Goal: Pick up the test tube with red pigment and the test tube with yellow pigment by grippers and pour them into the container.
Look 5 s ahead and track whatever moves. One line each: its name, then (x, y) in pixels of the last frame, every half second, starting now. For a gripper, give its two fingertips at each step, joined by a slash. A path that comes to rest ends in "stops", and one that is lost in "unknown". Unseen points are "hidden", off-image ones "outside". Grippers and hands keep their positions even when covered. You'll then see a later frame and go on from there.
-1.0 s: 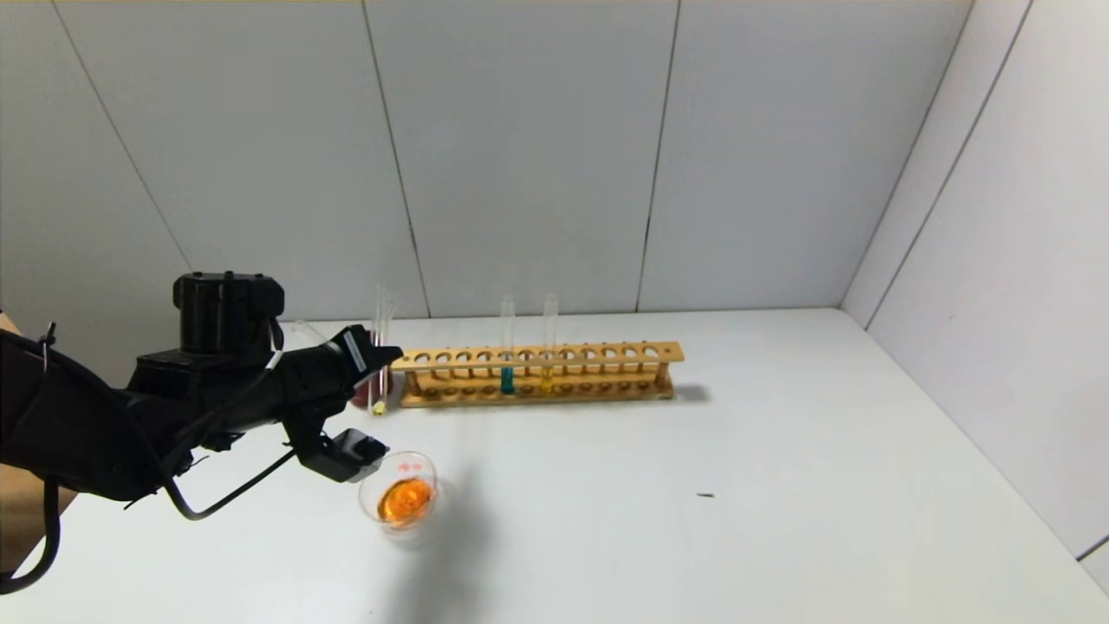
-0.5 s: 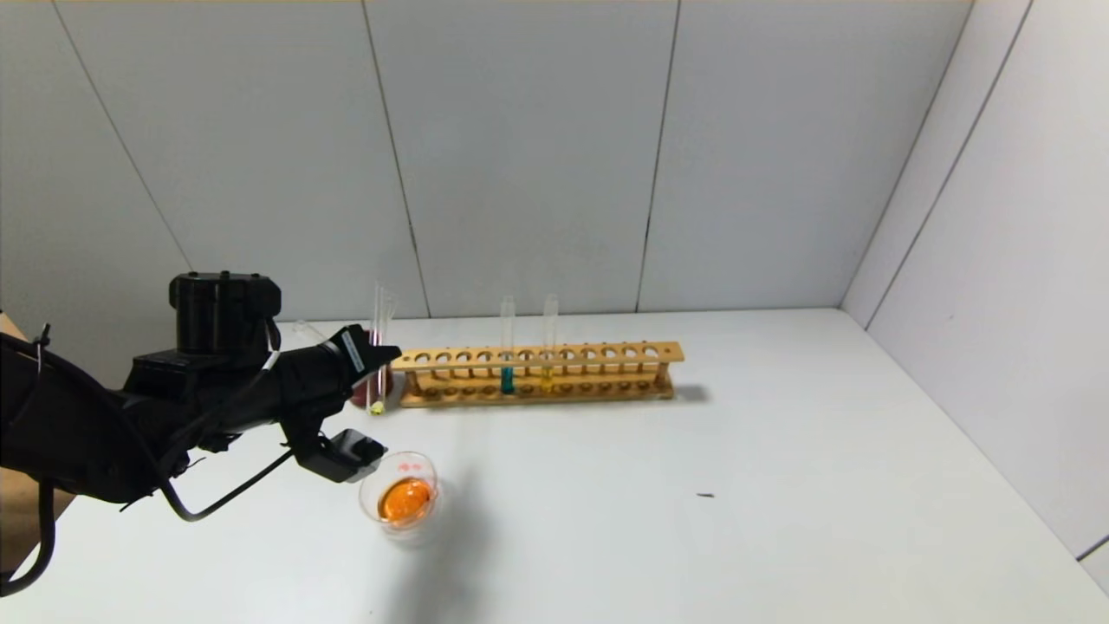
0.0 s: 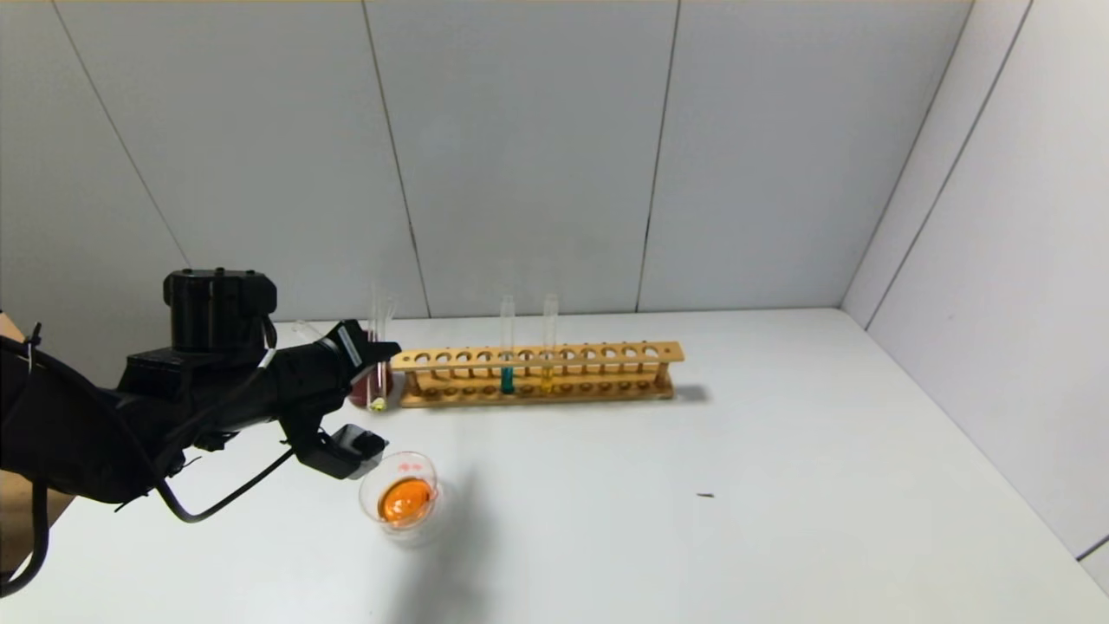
test tube with yellow residue: (378, 347) (345, 340) (311, 233) (302, 235) (316, 258) (332, 273) (341, 292) (350, 301) (352, 307) (372, 317) (360, 333)
robot's left gripper: (394, 346)/(386, 353) (356, 318)/(354, 330) (316, 264)/(325, 275) (302, 209)/(315, 214) (318, 239)/(330, 242) (336, 252)/(347, 254) (336, 271)/(347, 273) (345, 281)/(355, 281) (344, 283)/(353, 284) (349, 288)/(358, 288) (343, 286)/(364, 288)

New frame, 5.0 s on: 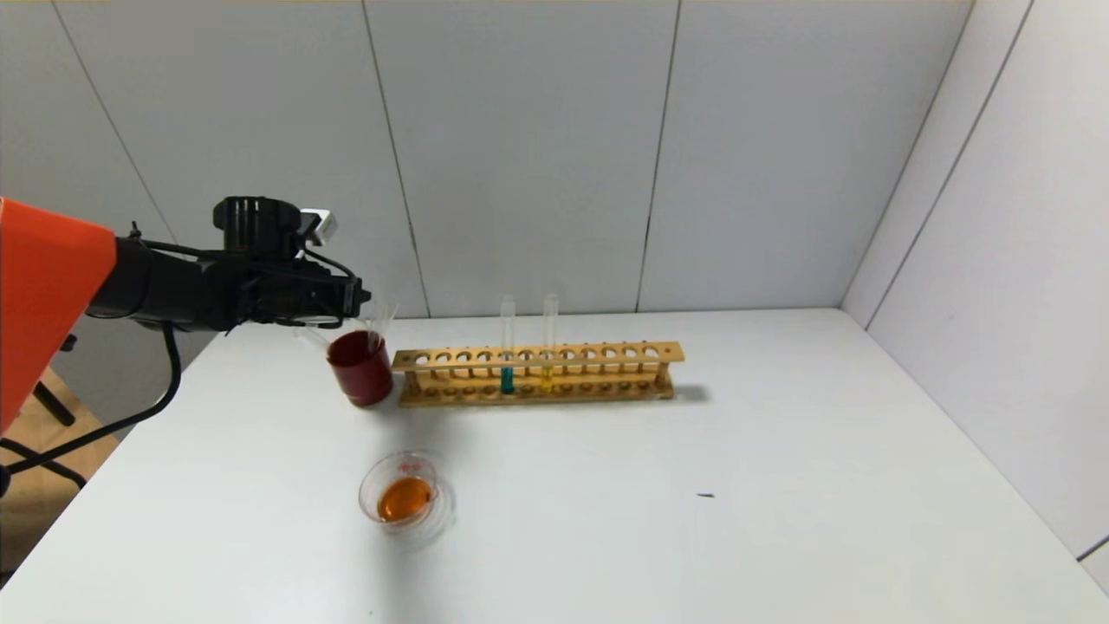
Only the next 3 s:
robot's left gripper: (343, 286)/(364, 288) (319, 271)/(379, 276) (292, 228)/(361, 235) (140, 139)/(246, 148) outside outside outside

